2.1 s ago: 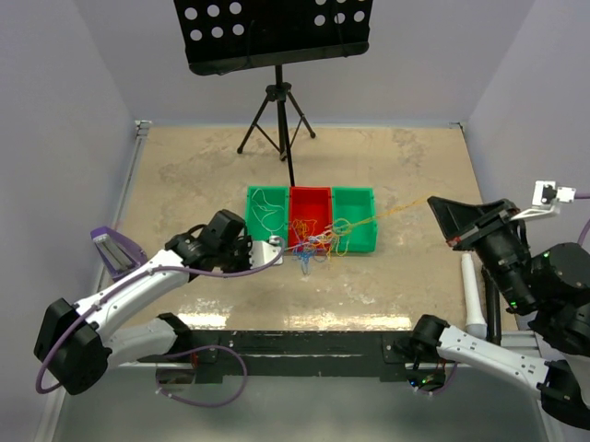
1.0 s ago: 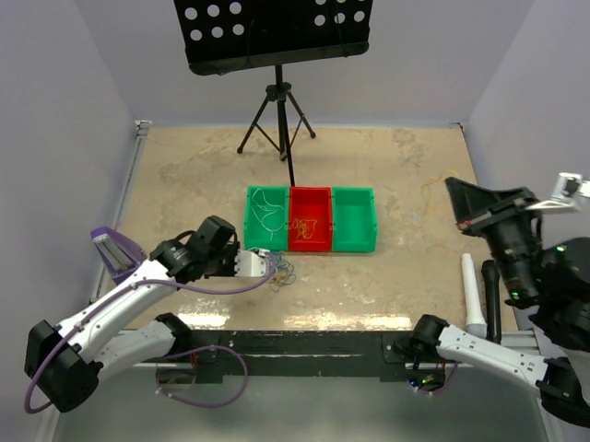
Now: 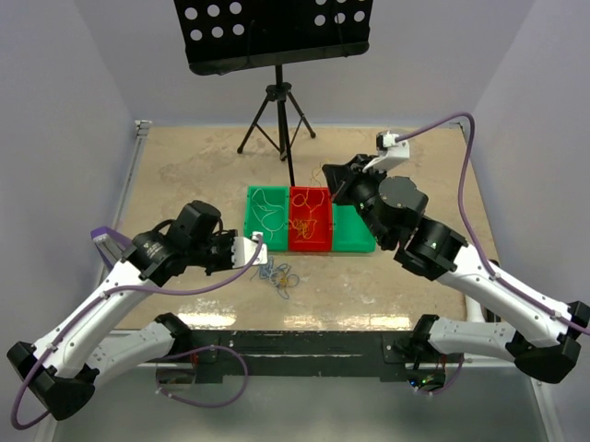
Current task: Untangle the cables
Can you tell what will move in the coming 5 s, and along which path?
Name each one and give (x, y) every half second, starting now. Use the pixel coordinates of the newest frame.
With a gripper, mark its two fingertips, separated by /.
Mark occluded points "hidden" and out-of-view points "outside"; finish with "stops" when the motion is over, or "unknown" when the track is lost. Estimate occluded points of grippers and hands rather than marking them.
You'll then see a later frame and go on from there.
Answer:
yellow cable: (309, 198) (305, 205) (308, 214) (308, 221) hidden hidden (310, 219) stops
yellow cable: (283, 280) (283, 280) (283, 280) (283, 280) (283, 280) (283, 280) (283, 280) (283, 280) (283, 280) (284, 280) (300, 259)
blue cable: (278, 276) (278, 277) (278, 277) (278, 277) (278, 277) (278, 277) (278, 277) (278, 277) (278, 277) (277, 279) (292, 264)
blue cable: (270, 273) (269, 274) (269, 274) (269, 274) (269, 274) (269, 274) (269, 274) (269, 274) (269, 274) (269, 274) (282, 264)
robot's right gripper: (326, 165)/(326, 165) (312, 168)/(313, 168) (313, 172)/(314, 172) (311, 188)/(311, 188) (307, 210)/(307, 211) (302, 217)/(306, 217) (299, 201)/(315, 203) (304, 232)/(318, 231) (284, 281)/(297, 276) (287, 283)/(288, 283) (303, 252)/(304, 252)

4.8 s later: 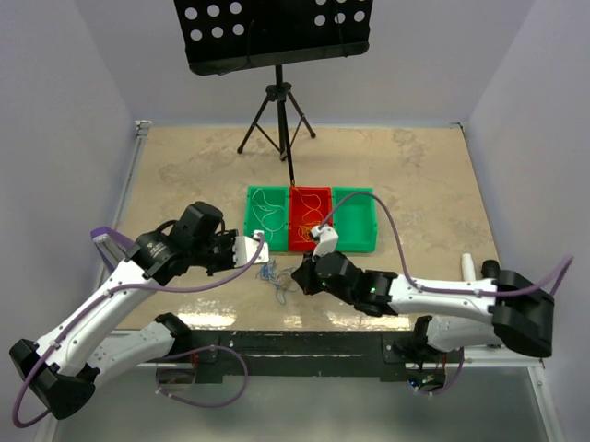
yellow cable: (289, 278) (324, 221) (366, 221) (392, 221) (391, 223) (332, 242) (304, 267) (291, 295) stops
white cable: (274, 274) (288, 254) (271, 273) (265, 275) (264, 273) (274, 275) (268, 273) (252, 264) stops
blue cable: (277, 280) (321, 231) (339, 239) (363, 235) (365, 232) (319, 269) (300, 280) (284, 284) stops
blue cable: (270, 274) (306, 243) (275, 275) (270, 272) (270, 268) (277, 273) (272, 273) (255, 266) stops
robot's left gripper: (238, 258)/(238, 258) (227, 277)/(227, 277) (208, 289)/(208, 289) (195, 292)/(195, 292) (191, 289)/(191, 289) (218, 256)/(218, 256) (196, 241)/(196, 241) (193, 238)/(193, 238) (196, 246)/(196, 246) stops
robot's right gripper: (294, 273)/(294, 273) (365, 212)/(365, 212) (426, 196)/(427, 196) (499, 184)/(499, 184) (492, 184)/(493, 185) (345, 237)/(345, 237) (322, 287)/(322, 287) (307, 311)/(335, 311) (278, 279)/(303, 279) (277, 278)/(291, 277) (278, 282)/(293, 281)

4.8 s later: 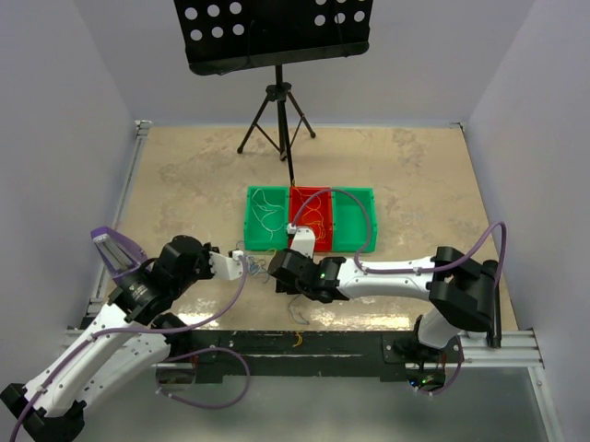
yellow cable: (289, 296) (289, 296) (289, 296) (284, 256) (347, 229) (408, 204) (467, 184) (445, 185) (368, 208) (313, 196) (299, 191)
white cable: (253, 264) (254, 264) (254, 264) (259, 265) (265, 263) (268, 267) (265, 282) (267, 281) (266, 270) (264, 264) (264, 264)
blue cable: (282, 285) (282, 285) (282, 285) (279, 276) (277, 275) (275, 280) (275, 294) (277, 299) stops
blue cable: (256, 266) (256, 266) (256, 266) (256, 263) (263, 262) (269, 268) (274, 285) stops
robot's left gripper: (199, 247)/(199, 247) (200, 249)/(200, 249) (200, 249)/(200, 249) (202, 258)/(202, 258) (200, 274)/(200, 274) (192, 285)/(192, 285) (190, 287)/(190, 287) (196, 273)/(196, 273) (224, 243)/(224, 243) (228, 247)/(228, 247) (226, 248)/(226, 248)
robot's right gripper: (278, 281)/(292, 279) (282, 289)/(296, 287) (286, 291)/(293, 290) (294, 229)/(295, 229) (425, 181)/(425, 182) (497, 151)/(497, 151) (538, 138)/(538, 138) (554, 129)/(554, 129) (374, 162)/(374, 163) (351, 120)/(351, 120) (305, 142)/(306, 142)

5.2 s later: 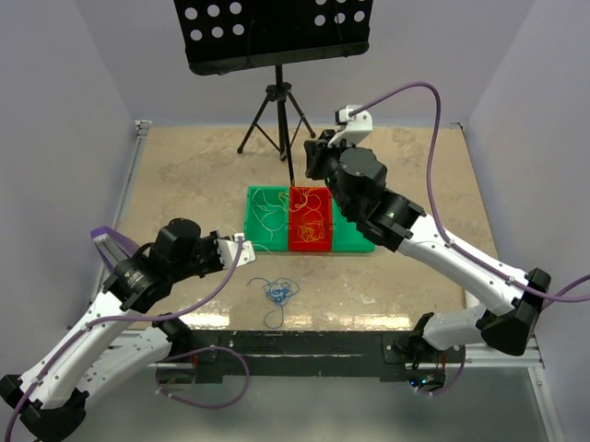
yellow cable: (297, 194) (300, 199) (301, 204) (302, 207) (301, 207) (303, 210) (304, 213) (304, 214) stops
robot's right gripper: (307, 142)/(307, 142) (302, 153)/(302, 153) (304, 164)/(304, 164) (314, 150)/(314, 150) (303, 168)/(303, 168) (310, 177)/(310, 177) (318, 189)/(318, 189) (315, 183)/(316, 183) (300, 192)/(300, 192) (301, 198)/(305, 198) (297, 189)/(316, 188)

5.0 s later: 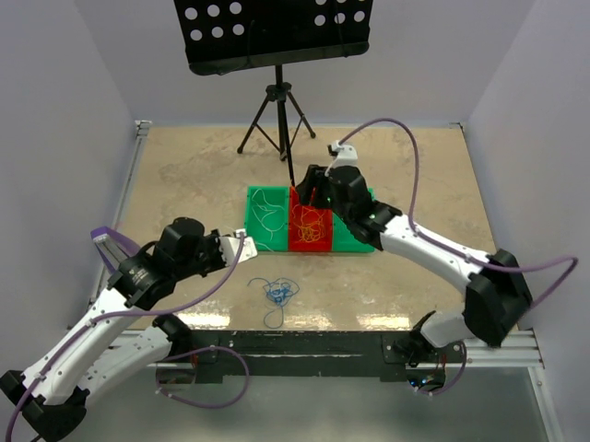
white cable: (265, 263) (267, 262) (267, 262) (267, 262) (267, 262) (267, 262) (267, 260) (259, 237) (168, 157) (233, 177) (253, 201)
blue cable: (278, 299) (278, 299) (279, 299) (280, 298) (280, 298) (279, 299) (280, 298) (287, 287) (299, 279) (302, 276) (302, 275)
blue cable: (276, 289) (276, 289) (276, 289) (276, 288) (276, 288) (276, 290) (278, 289) (285, 280) (307, 274) (312, 274) (313, 274)
robot's left gripper: (226, 248)/(226, 248) (226, 243)/(226, 243) (225, 244)/(225, 244) (225, 244)/(225, 244) (224, 246)/(224, 246) (225, 248)/(225, 248) (220, 244)/(220, 244) (207, 207)/(207, 207) (140, 130)/(140, 130) (210, 163)/(210, 163) (243, 176)/(243, 176)
robot's right gripper: (297, 189)/(316, 188) (278, 298)/(295, 291) (273, 294)/(289, 290) (286, 282)/(287, 282) (293, 268)/(308, 269) (272, 283)/(287, 282) (284, 280)/(286, 280) (316, 279)/(317, 279) (327, 282)/(328, 282) stops

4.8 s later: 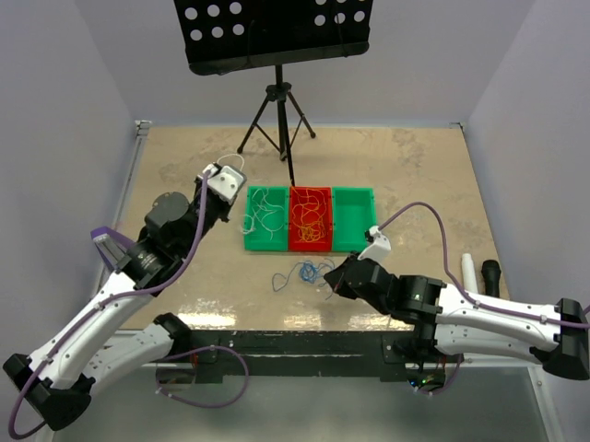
white cable: (249, 199) (262, 204) (266, 211) stops
blue cable: (302, 275) (302, 275) (302, 275) (302, 275) (302, 275) (302, 275) (309, 273) (313, 273) (317, 271) (327, 241) (327, 232)
blue cable: (313, 274) (313, 274) (313, 274) (313, 274) (313, 274) (313, 274) (311, 279) (314, 284) (316, 286) (329, 283) (327, 289)
robot's left gripper: (237, 177)/(237, 177) (249, 176)/(249, 176) (250, 189)/(250, 189) (255, 205)/(255, 205) (265, 202)/(273, 209) (256, 192)/(278, 216) (283, 247)/(290, 279) (282, 246)/(291, 276) (288, 262)/(290, 274) (262, 260)/(262, 260) (243, 259)/(243, 259)
robot's right gripper: (327, 276)/(327, 276) (324, 279)/(324, 279) (323, 278)/(323, 279) (320, 280)/(320, 280) (318, 279)/(319, 279) (319, 279)/(319, 279) (324, 268)/(324, 268) (326, 270)/(327, 270) (332, 268)/(332, 268) (353, 238)/(353, 238) (378, 214)/(379, 214)

